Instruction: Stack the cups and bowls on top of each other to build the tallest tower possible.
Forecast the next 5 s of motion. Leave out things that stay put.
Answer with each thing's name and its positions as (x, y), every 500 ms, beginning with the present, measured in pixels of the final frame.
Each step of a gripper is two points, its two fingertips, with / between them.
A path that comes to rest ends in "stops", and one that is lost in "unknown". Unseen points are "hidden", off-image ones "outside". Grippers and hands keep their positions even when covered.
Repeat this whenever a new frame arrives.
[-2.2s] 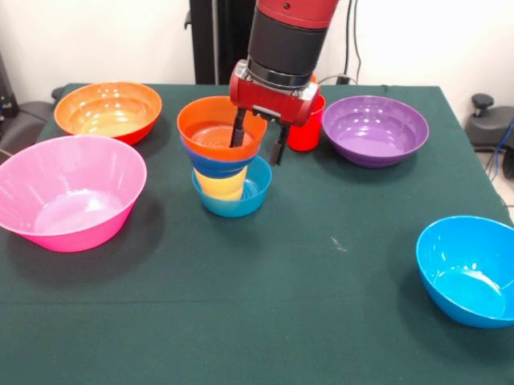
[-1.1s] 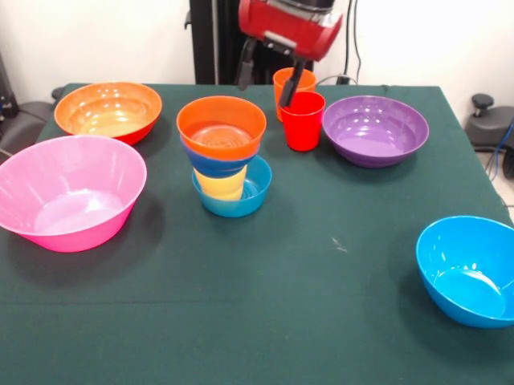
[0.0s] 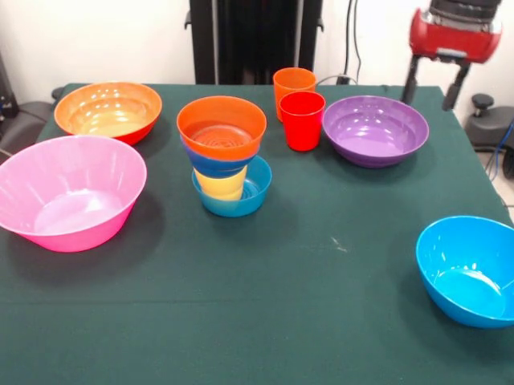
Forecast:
gripper: (446, 110)/(416, 106) (430, 131)/(404, 125) (397, 135)/(373, 127) (385, 138)/(362, 129) (395, 136)/(371, 127) (431, 124)/(405, 116) (455, 116)/(429, 109) (439, 116)/(416, 109) (420, 122)/(398, 113) (417, 140)/(395, 132) (409, 144)/(404, 142)

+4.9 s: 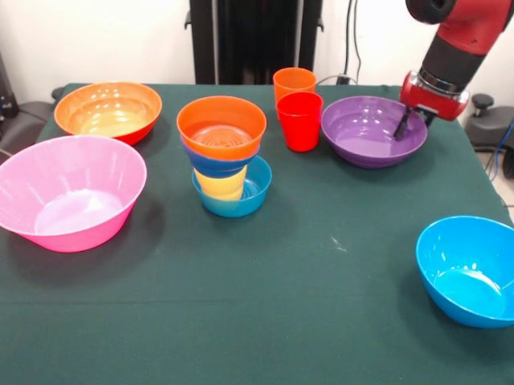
purple bowl: (373, 132) (367, 125) (380, 82) (392, 63) (385, 48) (326, 33) (266, 41) (226, 66) (221, 92) (234, 91) (249, 91)
red cup: (300, 121) (290, 118) (302, 120) stops
small orange bowl: (222, 128) (222, 128) (222, 128) (222, 128) (222, 128) (222, 128) (222, 128) (221, 127) (223, 124) (232, 124) (243, 123)
gripper: (413, 145)/(401, 141) (406, 132)/(405, 131) (419, 95)/(419, 95) (438, 78)/(438, 78) (439, 62)/(439, 62) (383, 49)/(383, 49) (296, 59)/(296, 59) (270, 87)/(270, 87) (264, 129)/(264, 129) (276, 130)/(276, 130) (289, 129)/(289, 129)

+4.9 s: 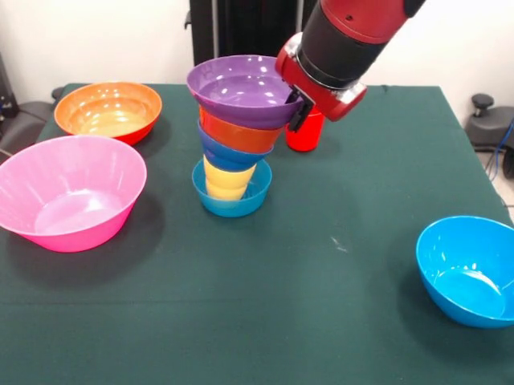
purple bowl: (247, 91) (237, 96) (211, 108) (196, 121) (201, 119) (202, 98) (207, 78) (219, 80) (228, 95) stops
small orange bowl: (242, 123) (233, 128) (220, 132) (215, 133) (215, 131) (216, 127) stops
gripper: (287, 129)/(287, 129) (285, 130)/(285, 130) (254, 140)/(254, 140) (253, 150)/(253, 150) (260, 146)/(260, 146) (260, 126)/(260, 126) (265, 98)/(265, 98) (279, 109)/(279, 109) (283, 117)/(283, 117) stops

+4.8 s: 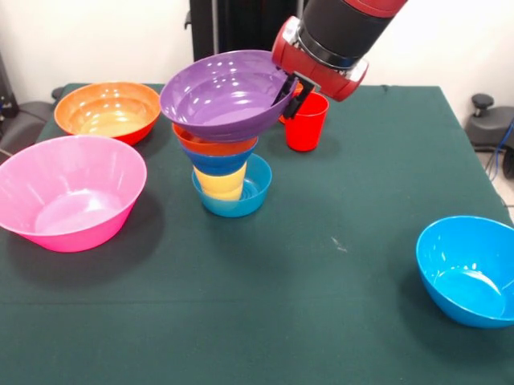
purple bowl: (228, 96) (228, 87) (222, 71) (220, 74) (221, 86) (219, 92) (215, 91) (215, 92) (217, 98) stops
gripper: (283, 117)/(283, 117) (283, 108)/(283, 108) (276, 89)/(276, 89) (274, 91)/(274, 91) (276, 103)/(276, 103) (275, 110)/(275, 110) (270, 109)/(270, 109) (269, 109)/(269, 109) (272, 116)/(272, 116) (273, 116)/(273, 116) (286, 121)/(259, 107)

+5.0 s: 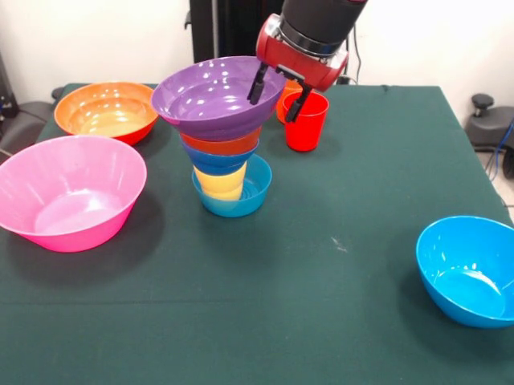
gripper: (286, 121)/(259, 107) (286, 121)/(259, 107) (284, 105)/(257, 90) (296, 79)/(268, 62) (323, 75)/(294, 60) (354, 76)/(324, 61) (350, 63)/(319, 49) (294, 16)/(261, 2) (268, 23)/(234, 9) (280, 72)/(240, 58) (258, 99)/(215, 82)

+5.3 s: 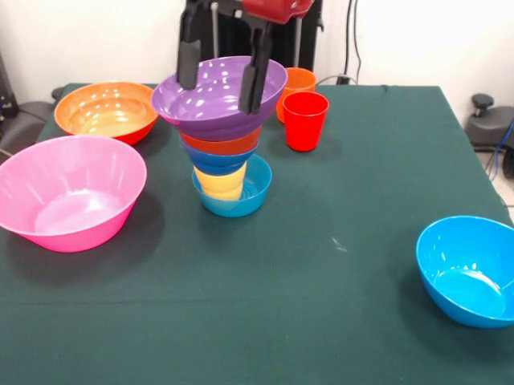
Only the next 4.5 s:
gripper: (242, 107)/(198, 89) (198, 169)/(154, 149) (190, 207)/(150, 188) (180, 202)/(144, 183) (163, 203)/(130, 184) (161, 202)/(130, 186) (170, 198)/(141, 184) (173, 206)/(145, 193) stops

